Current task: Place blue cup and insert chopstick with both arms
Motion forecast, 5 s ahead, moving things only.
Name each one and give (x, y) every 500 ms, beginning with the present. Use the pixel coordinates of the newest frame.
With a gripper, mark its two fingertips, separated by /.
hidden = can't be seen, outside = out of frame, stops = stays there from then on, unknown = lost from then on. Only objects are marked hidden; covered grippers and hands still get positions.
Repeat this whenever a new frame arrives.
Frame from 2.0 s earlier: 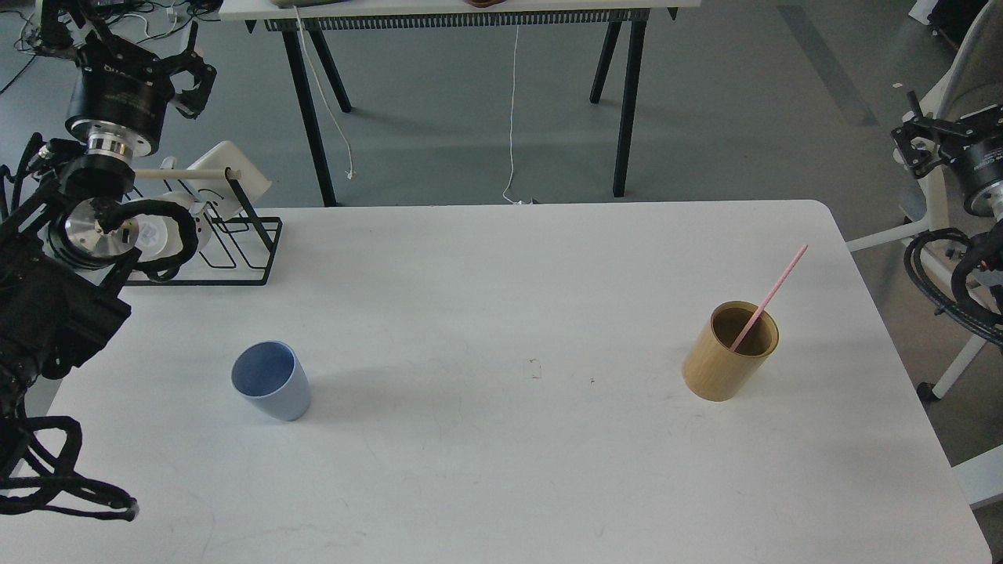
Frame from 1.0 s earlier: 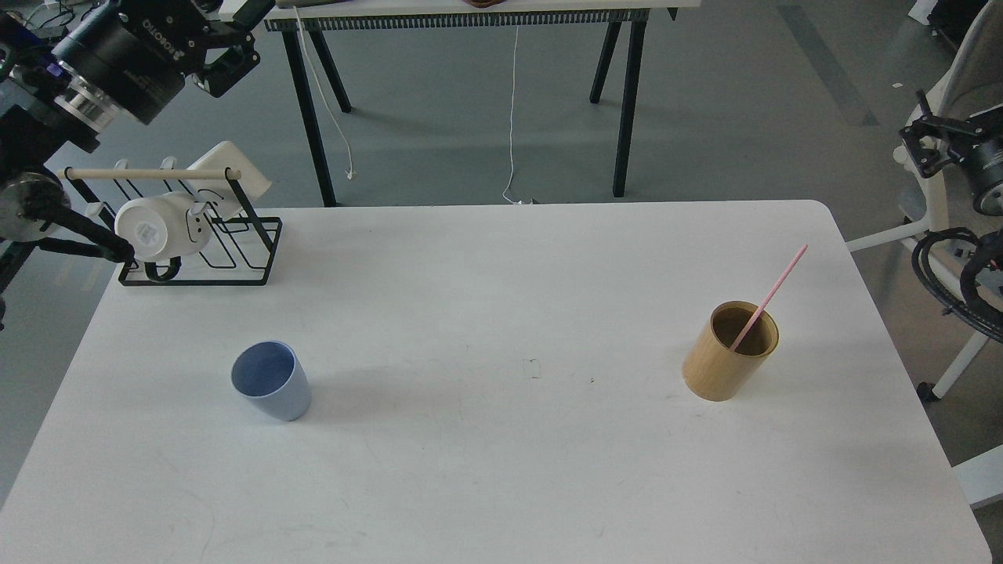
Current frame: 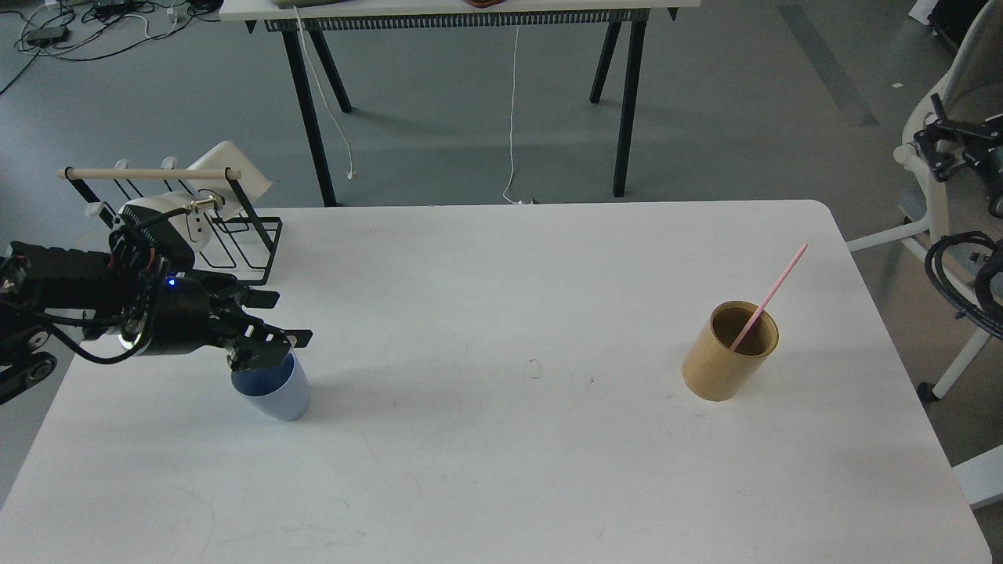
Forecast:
blue cup: (271, 381) (277, 367) (283, 354) (365, 336) (463, 358) (554, 379) stops
robot's left gripper: (301, 329)/(272, 298) (250, 349)/(233, 330) (254, 343)/(252, 340) (385, 245)/(382, 242) (570, 296)/(567, 292) (544, 348)/(541, 343) (545, 354)/(533, 334) (570, 204)/(523, 181) outside/(362, 38) outside/(225, 21) outside/(219, 23)
robot's right gripper: outside/(943, 94) outside/(948, 95) outside/(949, 95) outside/(967, 88) outside/(992, 81) outside/(995, 83) outside outside outside/(1001, 60) (866, 89)/(872, 145) (796, 235)/(833, 250)

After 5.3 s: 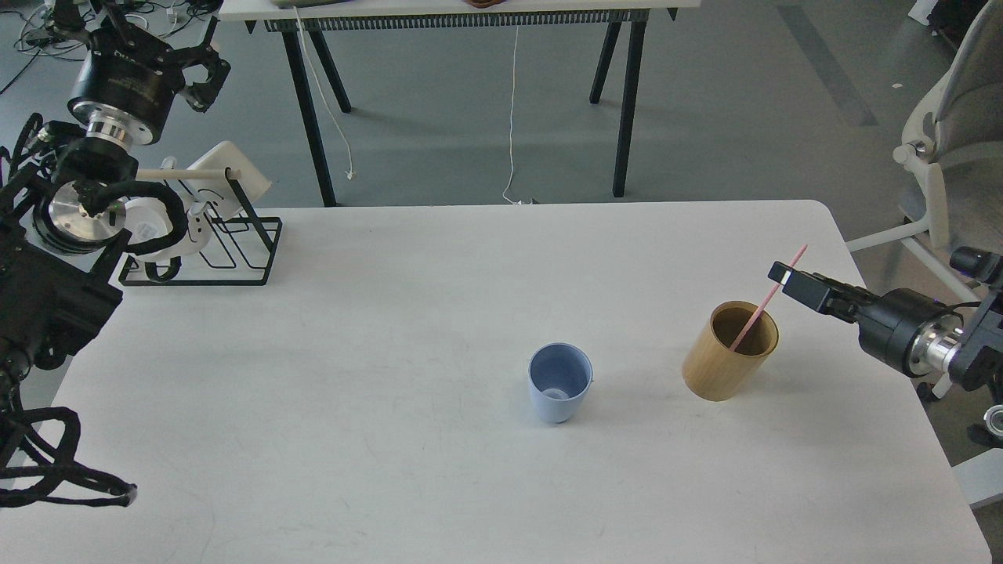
pink chopstick: (757, 315) (750, 312) (756, 294) (764, 159) (658, 223) (601, 283) (575, 311) (577, 313) (579, 317) (569, 331) (557, 340)
robot's left gripper: outside/(219, 24) outside/(201, 20) outside/(194, 17) outside/(185, 14) outside/(178, 11) outside/(179, 12) outside/(170, 10) outside/(171, 11) outside/(166, 9) stops
robot's right gripper: (777, 270)/(808, 279) (752, 283)/(757, 284) (759, 262)/(760, 262) (812, 98)/(813, 98) (638, 196)/(638, 196) (585, 261)/(586, 261) (565, 286)/(579, 284) (573, 273)/(602, 271) (578, 282)/(582, 282) (574, 291)/(585, 290) (562, 294)/(604, 290)

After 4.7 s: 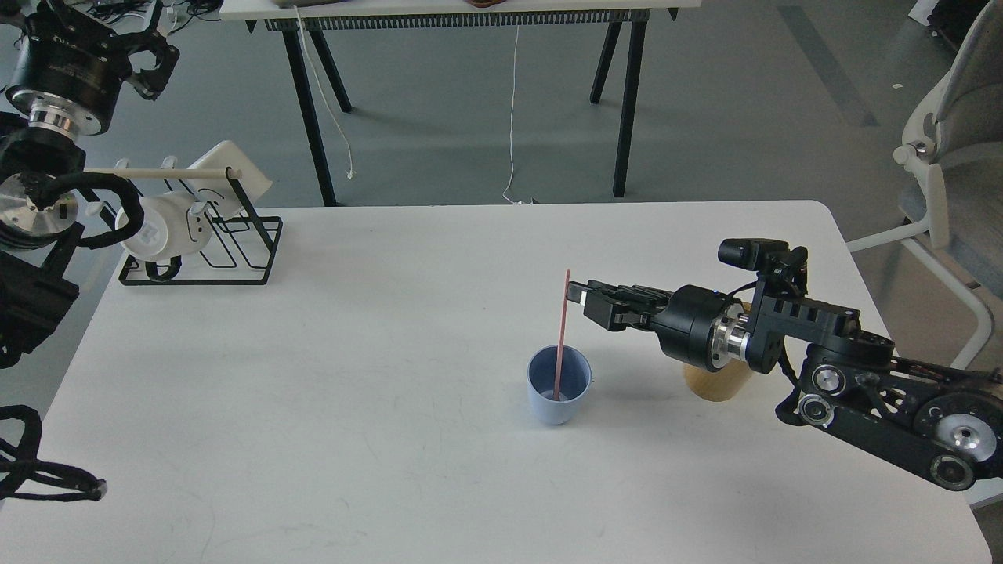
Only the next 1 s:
robot's right gripper: (569, 291)/(590, 289) (571, 225)/(613, 228) outside/(707, 68)

